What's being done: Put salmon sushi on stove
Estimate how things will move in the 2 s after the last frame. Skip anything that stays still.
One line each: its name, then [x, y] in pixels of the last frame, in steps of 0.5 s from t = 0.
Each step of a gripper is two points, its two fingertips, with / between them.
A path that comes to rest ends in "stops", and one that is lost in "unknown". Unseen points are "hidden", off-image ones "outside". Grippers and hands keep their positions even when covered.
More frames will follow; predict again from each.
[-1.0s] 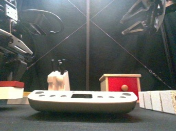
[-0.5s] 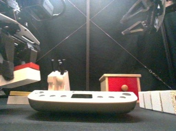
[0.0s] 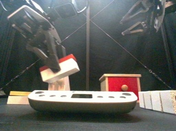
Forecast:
red and white wooden sushi: [59, 69] [78, 78] [81, 77] [81, 80] [82, 83]
robot's left gripper: [71, 70]/[62, 66] [84, 79]/[80, 75] [87, 77]/[84, 74] stops

